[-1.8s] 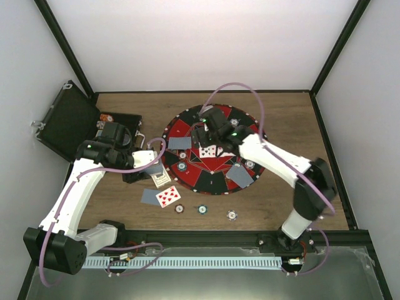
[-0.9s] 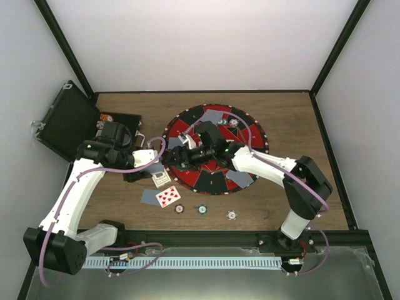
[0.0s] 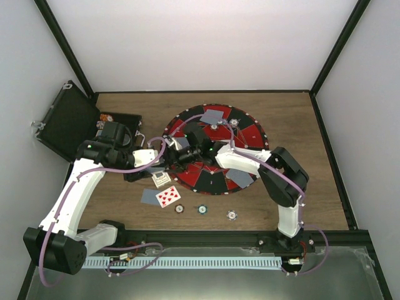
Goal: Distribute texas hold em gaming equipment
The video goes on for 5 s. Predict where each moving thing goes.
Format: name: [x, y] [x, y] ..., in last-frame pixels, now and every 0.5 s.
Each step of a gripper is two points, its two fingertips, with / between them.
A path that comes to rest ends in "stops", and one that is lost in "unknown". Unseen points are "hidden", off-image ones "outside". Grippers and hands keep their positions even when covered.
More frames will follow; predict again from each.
blue-backed playing card: [154, 166] [163, 164] [178, 153] [204, 144] [228, 139] [231, 140] [231, 142] [231, 142] hidden [231, 142] [231, 142]
robot's right gripper: [152, 165]/[161, 169] [161, 163]/[166, 165] [171, 156]/[171, 156] [218, 134]/[218, 134] [231, 137]/[231, 137] [239, 138]/[240, 138] [245, 136]/[246, 136] [232, 133]/[245, 140] [171, 148]/[181, 153] [156, 160]/[166, 165] [149, 164]/[158, 169]

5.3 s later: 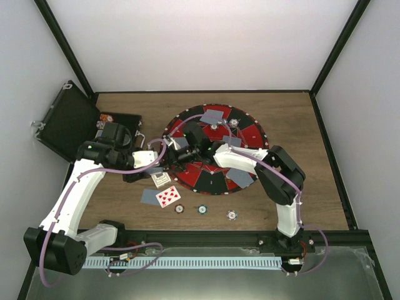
blue-backed playing card: [153, 167] [154, 167] [159, 166] [184, 159] [210, 151] [235, 143] [238, 144] stops
deck of blue-backed cards: [152, 167] [152, 167] [152, 167] [147, 173] [141, 178] [135, 184] [134, 188] stops
robot's left gripper: [148, 161]/[150, 176] [148, 162]/[150, 176] [148, 162]/[150, 177] [148, 162]/[150, 176] [142, 167]/[144, 180] [130, 178]/[133, 191] [132, 183]/[135, 196] [129, 176]/[134, 197] [124, 141]/[144, 151] [118, 141]/[140, 145] [113, 135]/[136, 135]
robot's right gripper: [150, 166]/[159, 170] [149, 167]/[156, 171] [158, 165]/[162, 168] [168, 159]/[168, 159] [217, 133]/[217, 133] [239, 141]/[239, 141] [239, 136]/[250, 144] [247, 123]/[265, 132] [273, 138]/[295, 145] [274, 141]/[297, 147] [265, 139]/[287, 140]

